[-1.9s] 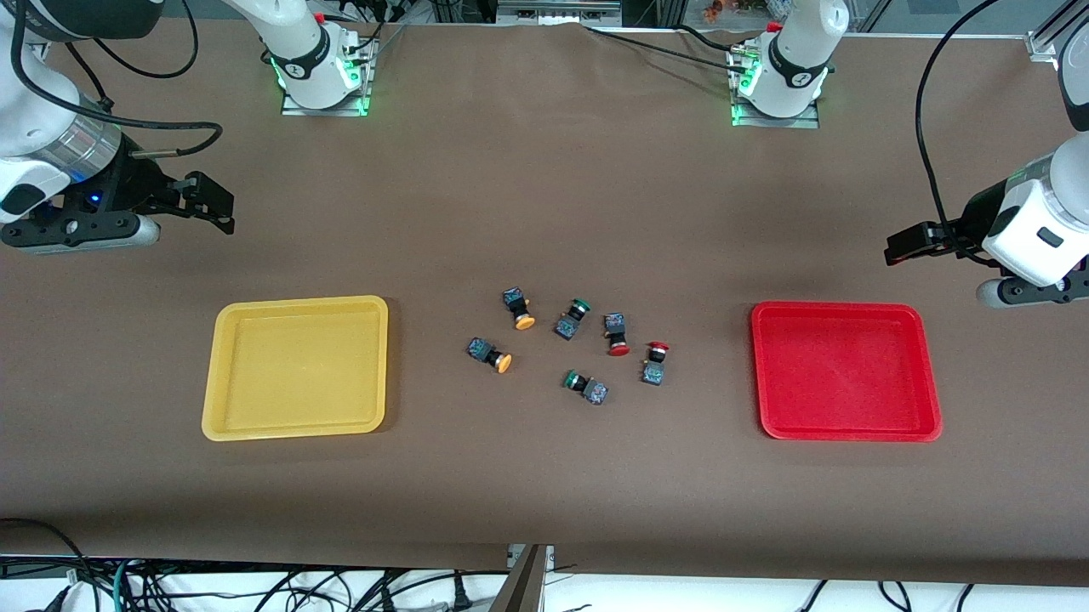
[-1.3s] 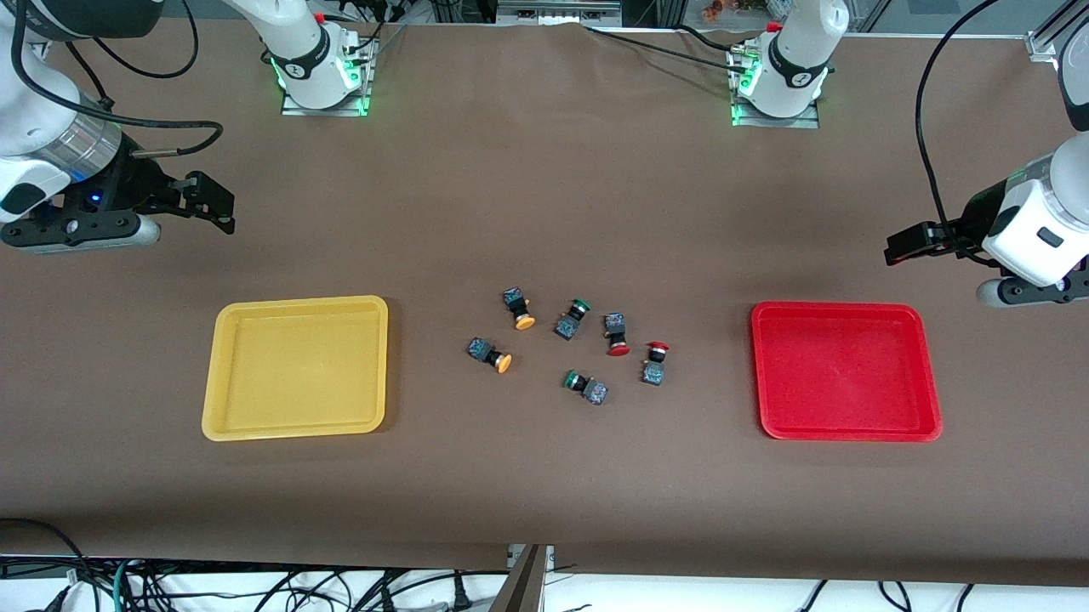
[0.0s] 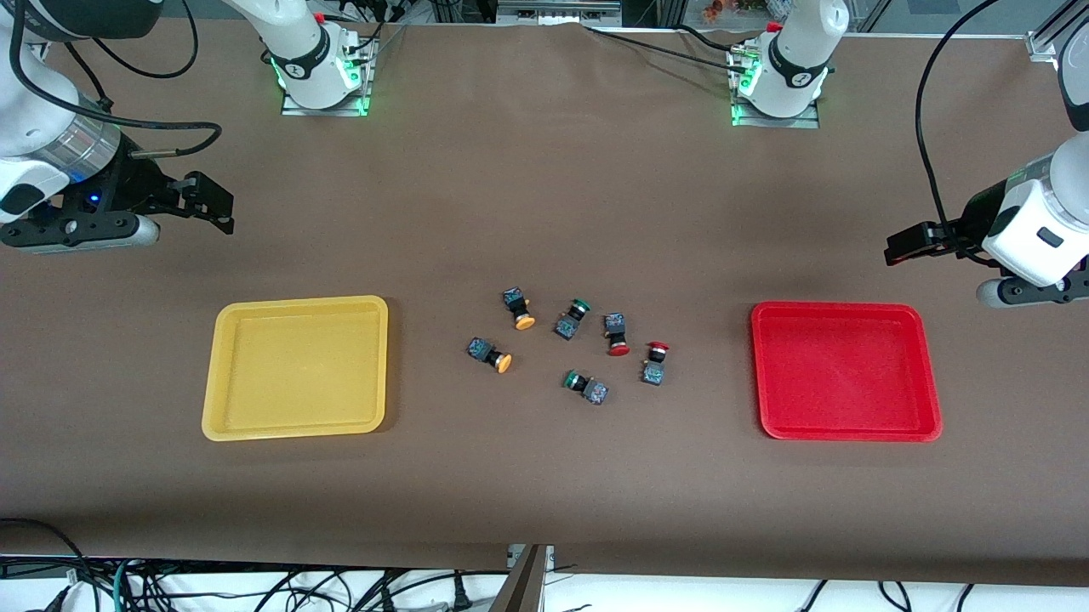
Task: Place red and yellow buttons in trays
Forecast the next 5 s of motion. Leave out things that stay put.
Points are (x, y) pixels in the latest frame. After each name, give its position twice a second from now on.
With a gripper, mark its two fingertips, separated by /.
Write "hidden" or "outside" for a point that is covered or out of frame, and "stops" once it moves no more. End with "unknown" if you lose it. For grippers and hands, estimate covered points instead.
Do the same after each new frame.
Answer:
robot's left gripper: (888, 258)/(952, 251) (888, 258)/(952, 251) (888, 258)/(952, 251) (889, 258)/(953, 251) (895, 259)/(961, 252) (891, 262)/(956, 256) (847, 291)/(908, 288) (721, 336)/(777, 330) (648, 360)/(697, 354) (607, 347)/(653, 342) (591, 334)/(635, 329)

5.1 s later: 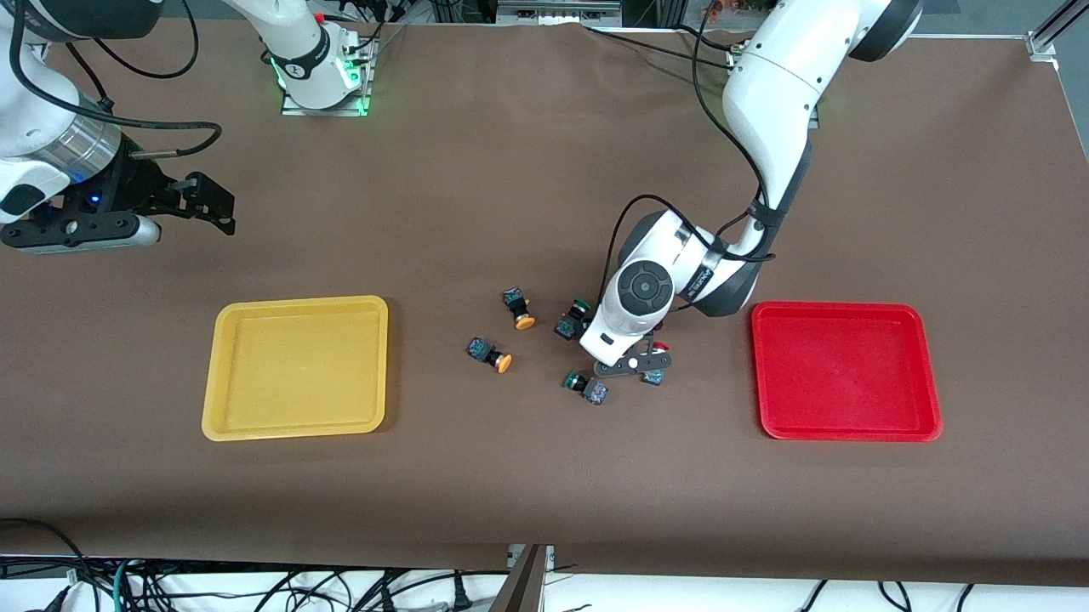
red push button: hidden hidden hidden hidden hidden (808, 361) (864, 359) (887, 357) stops
robot's left gripper: (590, 334)/(635, 328) (596, 334)/(635, 330) (601, 333)/(630, 330) (609, 340)/(628, 338) (697, 362)/(719, 363) (818, 367)/(840, 371) (869, 360)/(890, 363) (875, 357)/(895, 361) (877, 354)/(897, 357) (874, 353)/(903, 357) (819, 365)/(867, 376)
robot's right gripper: (160, 234)/(228, 228) (160, 234)/(228, 228) (160, 234)/(228, 228) (160, 234)/(228, 228) (159, 237)/(227, 231) (158, 238)/(226, 232) (160, 249)/(227, 243) (169, 258)/(235, 253) (335, 312)/(388, 296) (449, 351)/(491, 328) (459, 357)/(498, 335)

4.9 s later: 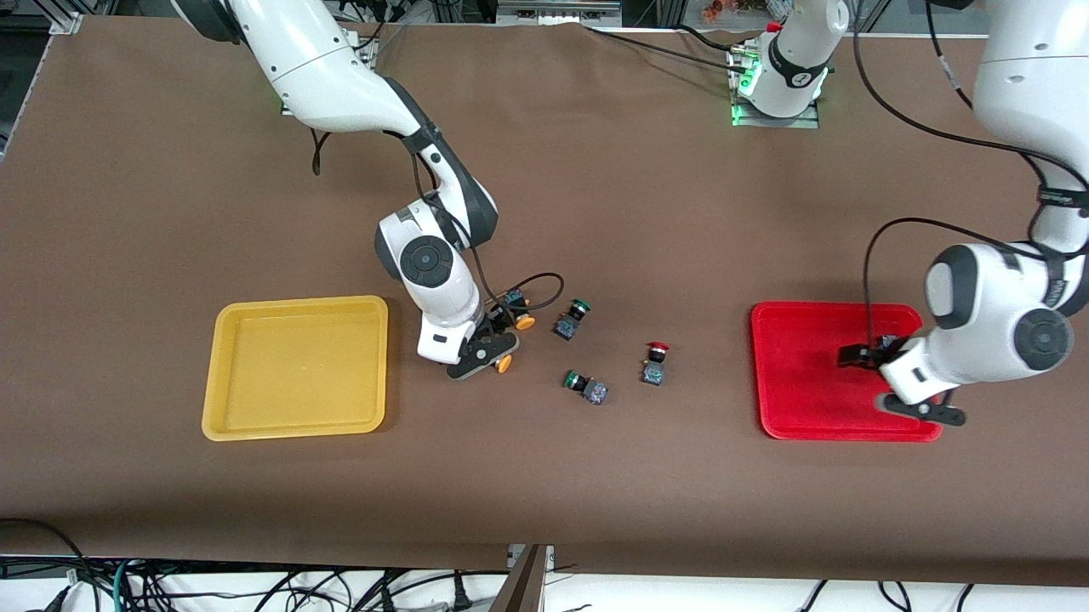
red push button: (655, 362) (655, 362) hidden hidden hidden hidden (764, 371) (821, 368) (816, 361) (809, 365) (808, 365)
yellow push button: (490, 354) (490, 354) (444, 363) (398, 372) (329, 375) hidden (305, 376) (305, 376) (305, 376) (305, 376) hidden
robot's left gripper: (839, 363)/(886, 374) (739, 366)/(787, 379) (650, 366)/(696, 382) (629, 364)/(672, 381) (637, 369)/(674, 384) (645, 374)/(667, 383) (734, 391)/(755, 397) (817, 382)/(838, 386) (810, 372)/(829, 376) (799, 376)/(819, 380) (811, 380)/(860, 390)
robot's right gripper: (458, 358)/(498, 336) (458, 354)/(496, 334) (463, 352)/(481, 344) (385, 367)/(403, 357) (279, 369)/(300, 357) (300, 373)/(340, 350) (420, 327)/(465, 315) (487, 299)/(530, 291) (501, 298)/(528, 292) (458, 307)/(477, 302) (339, 338)/(358, 329)

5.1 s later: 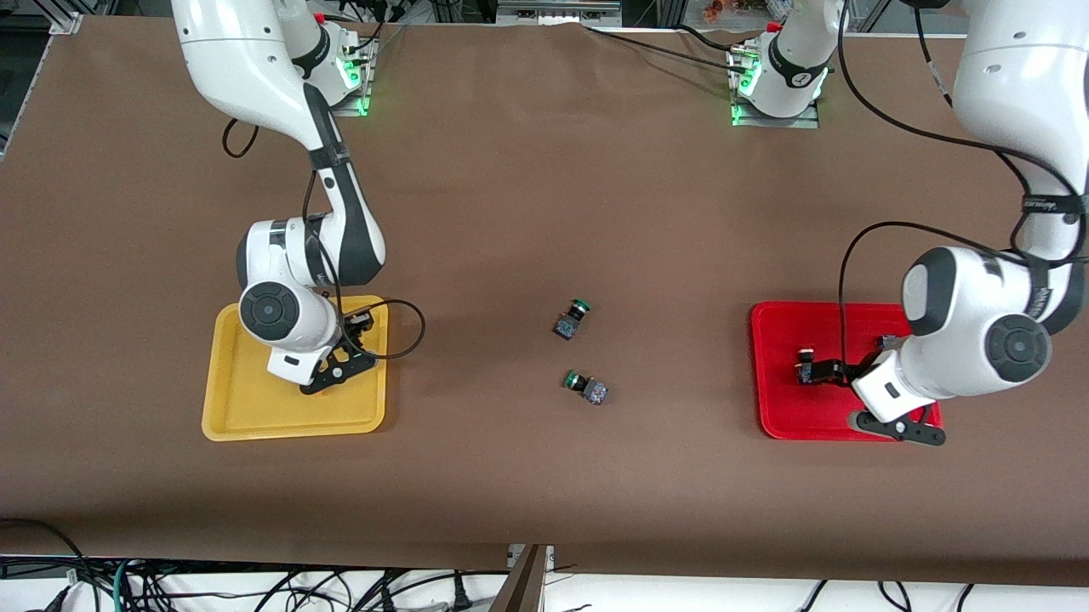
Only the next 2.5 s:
robot's left gripper: (814, 380)/(864, 391) (864, 372)/(922, 384) (895, 326)/(965, 337) (899, 259)/(965, 261) (897, 240)/(963, 241) (897, 222)/(962, 221)
robot's right gripper: (336, 339)/(356, 331) (320, 351)/(366, 339) (257, 294)/(314, 285) (188, 227)/(251, 217) (163, 234)/(226, 223) (158, 239)/(223, 225)

